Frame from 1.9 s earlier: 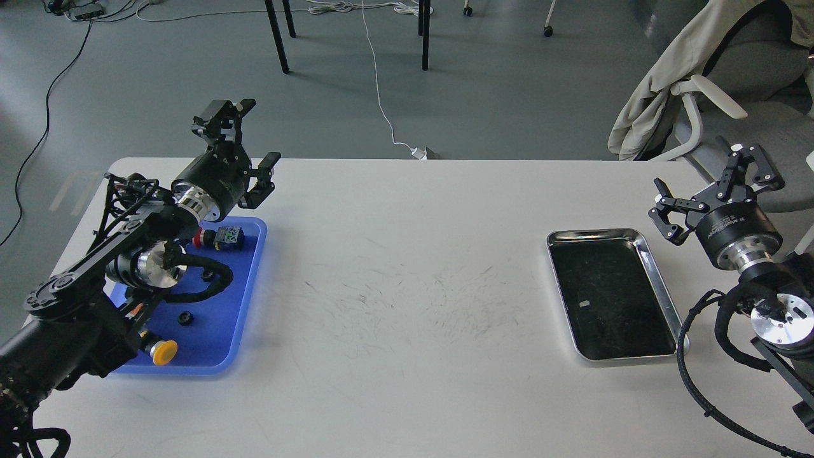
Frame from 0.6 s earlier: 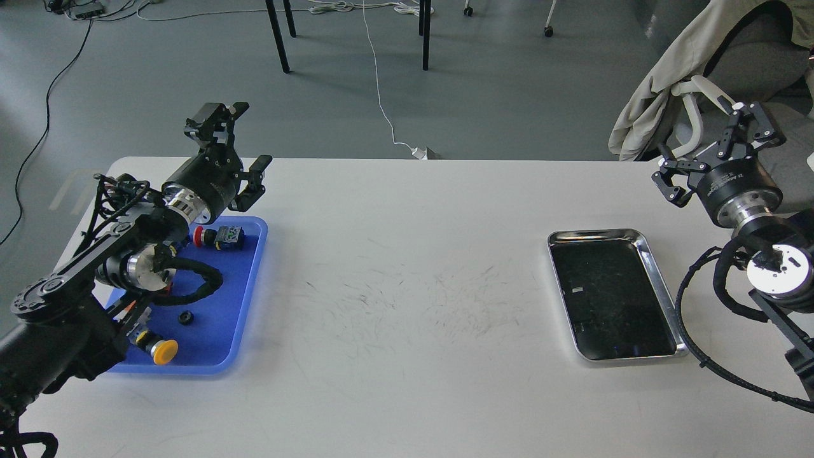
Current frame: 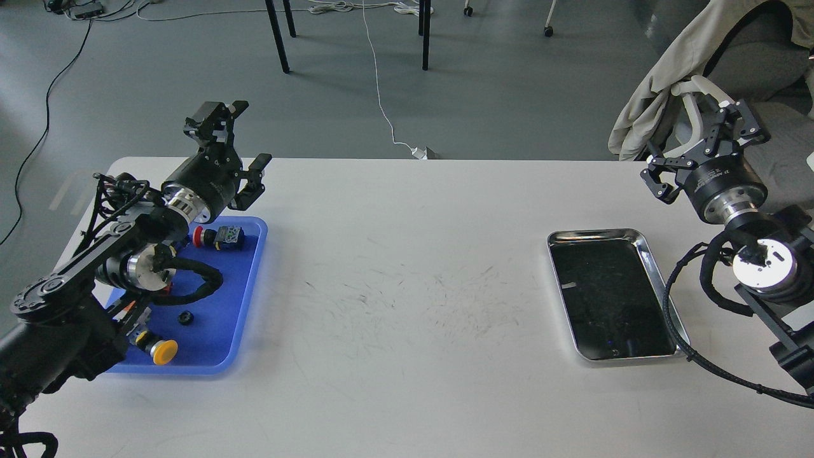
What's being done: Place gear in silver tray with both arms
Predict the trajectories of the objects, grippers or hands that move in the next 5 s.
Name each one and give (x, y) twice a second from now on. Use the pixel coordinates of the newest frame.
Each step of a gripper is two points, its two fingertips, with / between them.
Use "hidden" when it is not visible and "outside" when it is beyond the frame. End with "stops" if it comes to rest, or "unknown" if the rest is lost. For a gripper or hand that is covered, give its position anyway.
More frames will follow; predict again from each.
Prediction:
robot's left gripper: (241, 105)/(265, 154) (237, 101)/(261, 149) (250, 125)/(247, 169) (245, 151)/(222, 181) (267, 193)/(235, 197) (257, 197)/(219, 188) (238, 229)/(201, 206) (237, 253)/(203, 229) (230, 273)/(199, 247) (228, 281)/(197, 256) (231, 283)/(203, 261)

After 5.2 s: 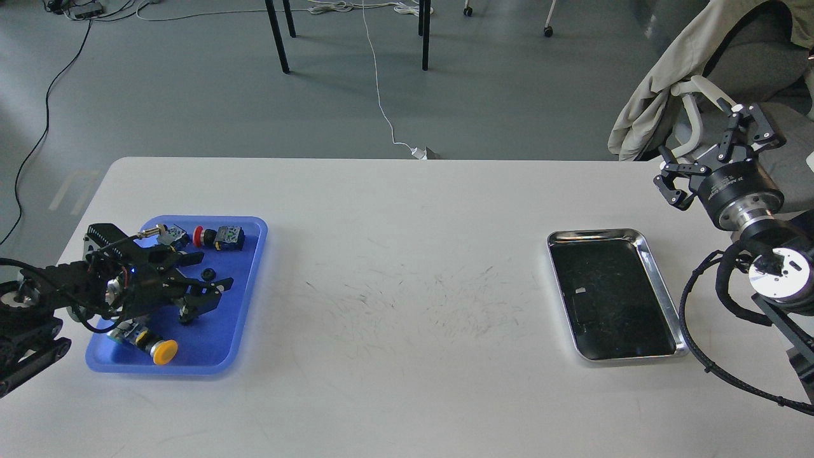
small black gear: (209, 275) (209, 275) (209, 275) (209, 275) (209, 275) (209, 275) (209, 276) (208, 275) (212, 259) (272, 197) (402, 210)
robot's left gripper: (230, 281)/(204, 260) (220, 284)/(199, 267) (218, 283)/(199, 268) (221, 280)/(202, 266) (232, 278)/(219, 268) (223, 283)/(213, 275) (221, 283)/(206, 271) (218, 283)/(213, 279) (206, 264)/(202, 261) (263, 194)/(259, 190) (406, 209)/(403, 204)

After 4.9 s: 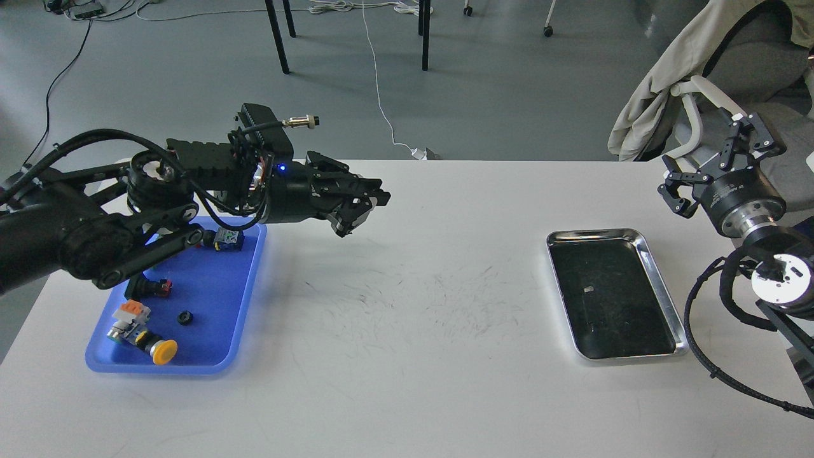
small black gear: (384, 197) (485, 272) (453, 271) (464, 273) (481, 287) (483, 296) (491, 306) stops
robot's left gripper: (383, 195)/(379, 190) (488, 275)/(485, 269) (455, 271)/(451, 266) (462, 273)/(457, 267) (483, 287)/(479, 280) (488, 301)/(477, 287) (493, 301)/(478, 285) (511, 234)/(485, 221) (418, 82)/(390, 100) (293, 29)/(287, 71) (229, 19)/(246, 70)
robot's right gripper: (721, 108)/(669, 151) (739, 107)/(684, 150) (738, 110)/(683, 152) (737, 116)/(683, 158) (737, 117)/(683, 159) (740, 117)/(686, 160) (741, 119)/(688, 162) (741, 135)/(703, 185) (688, 124)/(676, 177) (647, 114)/(655, 159) (589, 167)/(619, 187)

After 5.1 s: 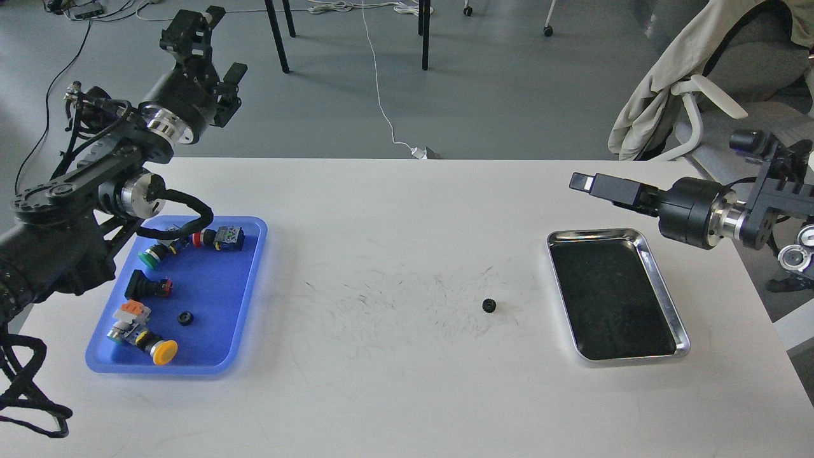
small black gear: (488, 305) (488, 305) (488, 305) (488, 305) (488, 305) (488, 305) (488, 305) (488, 305) (488, 305) (489, 305) (539, 288)
robot's left gripper: (212, 11)/(237, 64) outside/(214, 52) outside/(196, 47) outside/(168, 32) outside/(159, 37) outside/(151, 40) outside/(146, 40) outside/(147, 46) outside/(147, 47) outside/(147, 51) (104, 1)/(148, 54)
robot's right gripper: (573, 180)/(605, 192) (532, 259)/(561, 236) (516, 292)/(536, 252) (486, 309)/(499, 265) (496, 316)/(503, 283) (481, 322)/(487, 292) (492, 316)/(496, 291) (488, 319)/(492, 298) (486, 310)/(489, 295) (494, 305)/(495, 301) (511, 278)/(511, 277)

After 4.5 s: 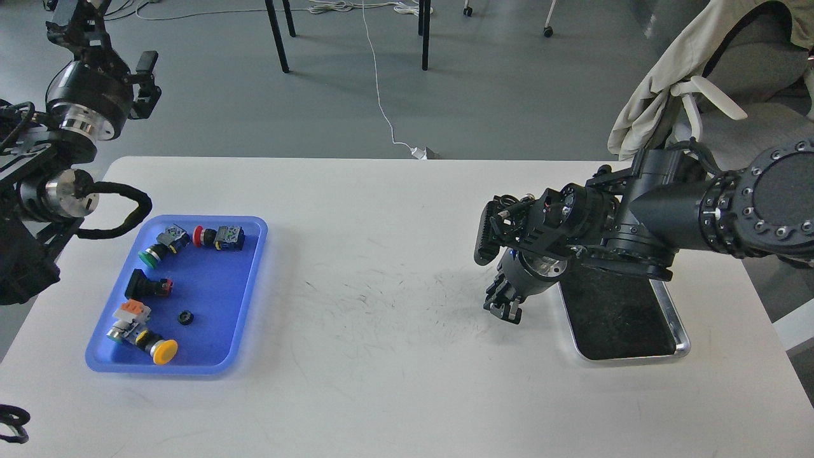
small black gear: (490, 304) (544, 287) (599, 269) (629, 261) (609, 268) (604, 268) (588, 267) stops
robot's left gripper: outside/(147, 52) (105, 1)/(149, 54) (109, 5)/(152, 58) (108, 11)/(151, 63) (106, 10)/(149, 62) (102, 8)/(146, 60) (96, 7)/(141, 60) (90, 9)/(133, 63) (118, 23)/(151, 79) (151, 118)/(160, 165) (158, 199)/(136, 227)
robot's right gripper: (495, 304)/(495, 302) (517, 271)/(518, 270) (618, 247)/(618, 246) (637, 258)/(637, 258) (610, 266)/(610, 265) (604, 265)/(605, 264) (582, 272)/(593, 254) (557, 248)/(579, 225) (562, 171)/(595, 160) (615, 97)/(639, 116) (667, 66)/(678, 99)

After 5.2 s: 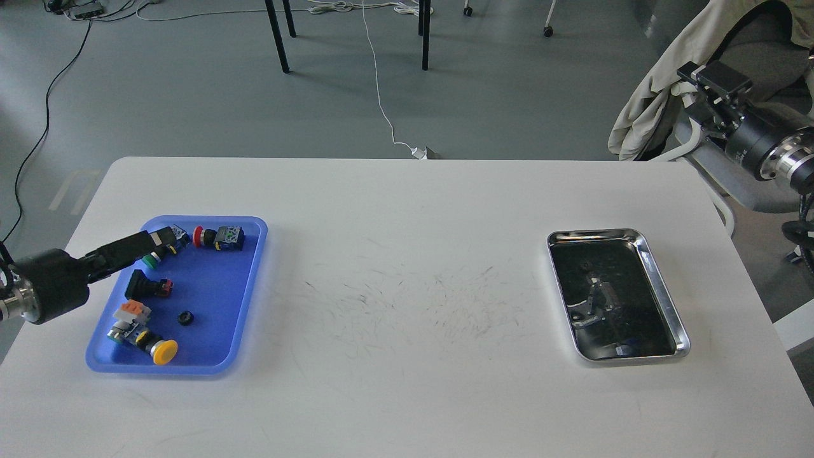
small black gear: (186, 318) (186, 318) (186, 318) (186, 318) (186, 318) (186, 318) (186, 318) (187, 318) (190, 319) (202, 287) (216, 246)
robot's left gripper: (170, 236)/(140, 253) (190, 280)/(154, 278) (195, 292)/(159, 273) (216, 308)/(186, 279) (203, 318)/(175, 292) (203, 324)/(179, 302) (202, 325)/(183, 306) (202, 325)/(186, 311) (196, 327)/(188, 319) (195, 326)/(193, 323) (220, 248)/(217, 246)

